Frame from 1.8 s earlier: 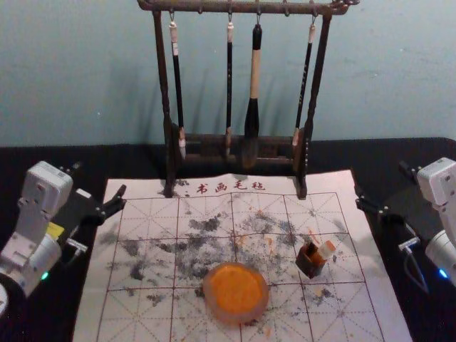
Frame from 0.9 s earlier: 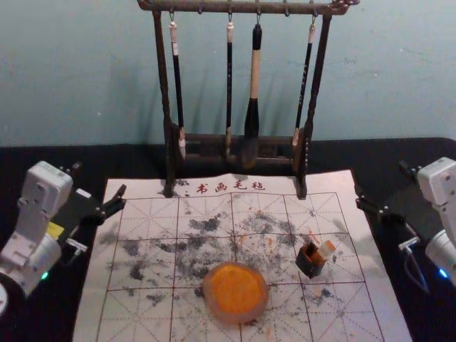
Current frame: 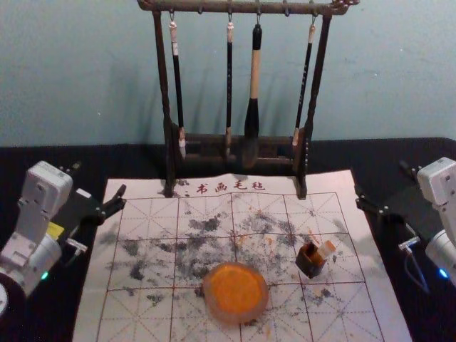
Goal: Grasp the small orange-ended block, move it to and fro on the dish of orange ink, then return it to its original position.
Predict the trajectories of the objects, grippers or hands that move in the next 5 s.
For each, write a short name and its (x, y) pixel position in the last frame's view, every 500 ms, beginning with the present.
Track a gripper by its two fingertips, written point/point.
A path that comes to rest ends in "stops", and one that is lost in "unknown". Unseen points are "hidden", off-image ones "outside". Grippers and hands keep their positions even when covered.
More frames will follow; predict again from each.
robot's right gripper: (359, 186)/(400, 163) (360, 187)/(401, 164) (358, 198)/(398, 174) (332, 241)/(367, 214) (321, 256)/(353, 232) (315, 261)/(346, 237) (314, 261)/(345, 237) (315, 259)/(343, 238) (322, 253)/(337, 243) (330, 250)/(333, 248) (330, 250)/(333, 248)

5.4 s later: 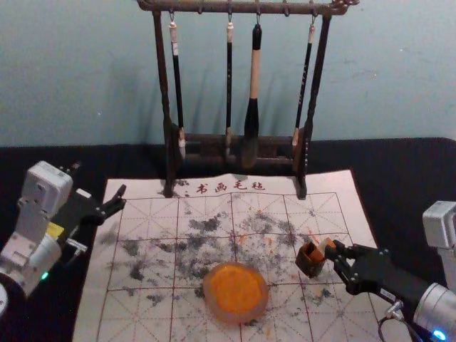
small orange-ended block: (320, 252) (323, 240) (329, 202) (305, 220) (280, 237) (268, 247) (264, 252) (260, 257) (251, 271) (243, 288) (236, 291)
robot's right gripper: (330, 247)/(333, 244) (335, 234)/(339, 231) (341, 197)/(344, 194) (319, 199)/(322, 196) (290, 228)/(292, 224) (271, 249)/(273, 244) (272, 248)/(274, 243) (271, 249)/(274, 244) (258, 267)/(259, 262) (250, 286)/(252, 281) (242, 288)/(244, 283)

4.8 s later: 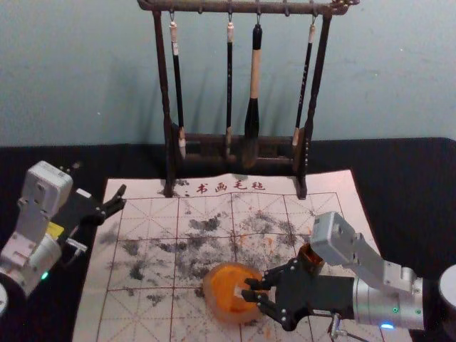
small orange-ended block: (238, 294) (234, 287) (238, 280) (246, 277) (243, 280) (240, 284) (239, 287) (242, 290) (244, 293) (247, 290) (250, 284)
robot's right gripper: (245, 289)/(246, 284) (239, 285)/(241, 280) (244, 275)/(245, 270) (258, 270)/(259, 265) (253, 290)/(254, 285) (243, 291)/(245, 286) (250, 274)/(252, 269) (261, 270)/(263, 265) (258, 287)/(259, 282) (247, 285)/(248, 280) (250, 270)/(252, 265)

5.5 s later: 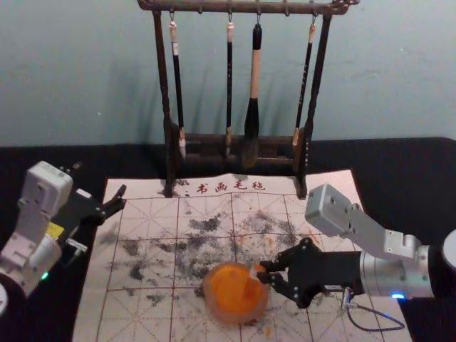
small orange-ended block: (253, 278) (246, 284) (239, 289) (247, 277) (250, 285) (248, 279) (262, 260) (294, 242) (318, 242) (322, 245) (318, 249)
robot's right gripper: (260, 273)/(262, 268) (255, 287)/(256, 282) (245, 285)/(246, 279) (251, 269)/(253, 264) (259, 279)/(260, 274) (252, 277)/(253, 272) (266, 256)/(267, 251) (303, 235)/(305, 230) (326, 237)/(329, 233) (329, 240)/(332, 235) (323, 244)/(326, 240)

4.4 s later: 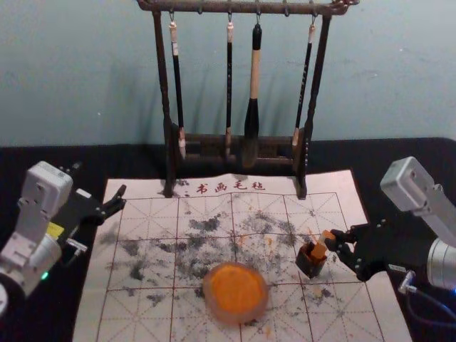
small orange-ended block: (323, 244) (319, 248) (316, 252) (314, 255) stops
robot's right gripper: (329, 239)/(332, 235) (325, 242)/(327, 238) (319, 249)/(321, 245) (317, 254)/(319, 250) (318, 255)/(321, 251) (319, 255)/(321, 251) (315, 258)/(321, 247) (309, 267)/(325, 238) (306, 271)/(328, 232) (315, 201)/(352, 168) (360, 218)/(406, 199)

